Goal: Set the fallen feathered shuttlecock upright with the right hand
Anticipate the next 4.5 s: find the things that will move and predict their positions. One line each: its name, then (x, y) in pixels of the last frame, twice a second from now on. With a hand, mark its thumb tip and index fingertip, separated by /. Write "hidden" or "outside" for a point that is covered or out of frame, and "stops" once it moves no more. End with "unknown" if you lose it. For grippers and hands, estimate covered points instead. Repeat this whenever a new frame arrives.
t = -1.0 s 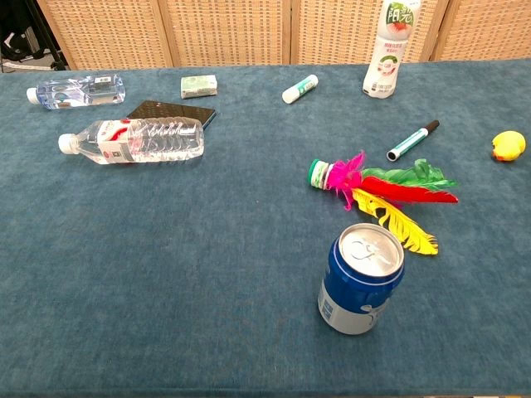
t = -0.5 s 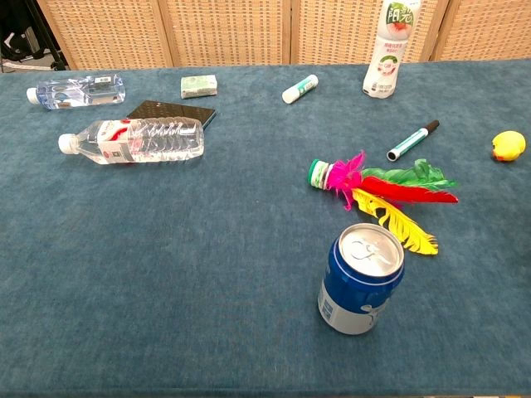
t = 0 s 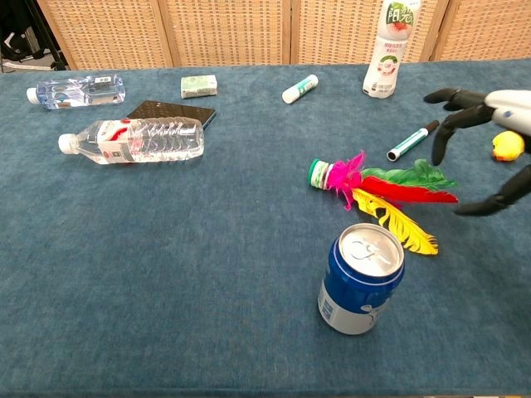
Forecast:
colorful feathered shuttlecock: (382, 192) (382, 192) (381, 197) (384, 190) (427, 156) (419, 143) (390, 150) (371, 141) stops
black and white robot hand: (455, 211)/(436, 163) (430, 200)/(415, 180) (433, 204)/(432, 192) (440, 185)/(442, 174) (464, 125)/(465, 114) (441, 116)/(442, 104) (399, 133)/(399, 121) (414, 106)/(367, 31) (454, 64)/(440, 0) outside

